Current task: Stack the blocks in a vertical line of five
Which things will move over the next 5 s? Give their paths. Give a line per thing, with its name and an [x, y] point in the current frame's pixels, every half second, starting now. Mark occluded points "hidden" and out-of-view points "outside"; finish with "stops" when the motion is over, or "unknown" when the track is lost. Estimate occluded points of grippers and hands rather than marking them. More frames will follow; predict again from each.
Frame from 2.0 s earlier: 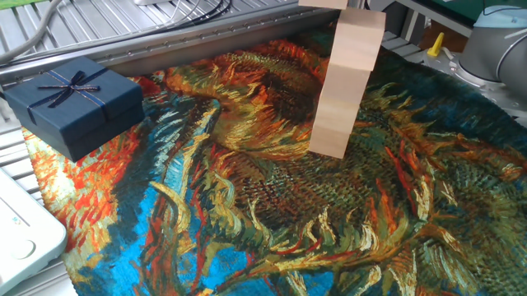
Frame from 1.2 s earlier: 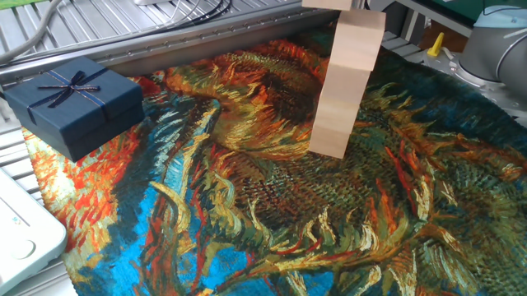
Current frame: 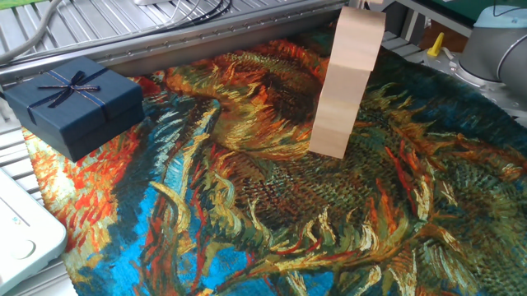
light wooden cube block: [372, 1] [361, 6] [360, 7] [357, 11] [362, 12] [361, 12] [364, 12] [366, 12] stops

